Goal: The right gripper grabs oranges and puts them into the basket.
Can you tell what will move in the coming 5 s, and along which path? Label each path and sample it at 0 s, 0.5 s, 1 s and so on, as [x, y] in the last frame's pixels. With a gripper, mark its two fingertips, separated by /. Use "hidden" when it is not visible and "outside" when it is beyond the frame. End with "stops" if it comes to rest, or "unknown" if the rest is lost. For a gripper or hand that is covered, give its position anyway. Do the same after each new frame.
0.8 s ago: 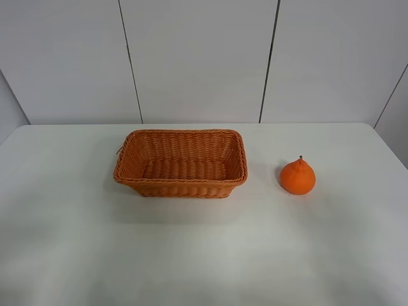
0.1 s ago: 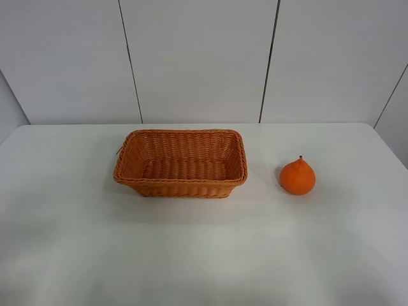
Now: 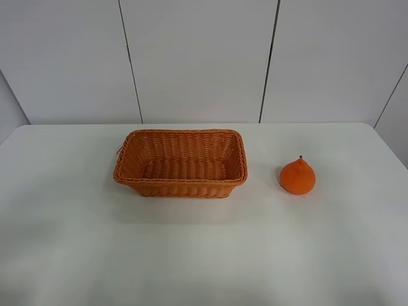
orange with pointed top: [298, 177] [298, 177] [298, 177] [298, 177] [299, 178] [301, 173] [311, 112] [256, 121] [209, 133] [204, 157] [201, 159]
black robot gripper: outside [337, 150]/[389, 146] [312, 161]/[358, 157] [288, 171]/[327, 167] [289, 177]/[315, 171] [296, 175]/[315, 166] [305, 114]/[325, 104] [250, 122]/[269, 113] [204, 134]/[220, 125] [200, 155]/[216, 146] [207, 130]/[233, 122]

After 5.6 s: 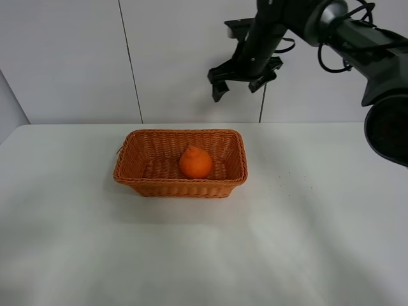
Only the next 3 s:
black robot gripper: [216, 101]/[252, 92] [288, 105]/[325, 101] [323, 142]/[359, 137] [359, 178]/[393, 174] [390, 239]/[407, 235] outside outside

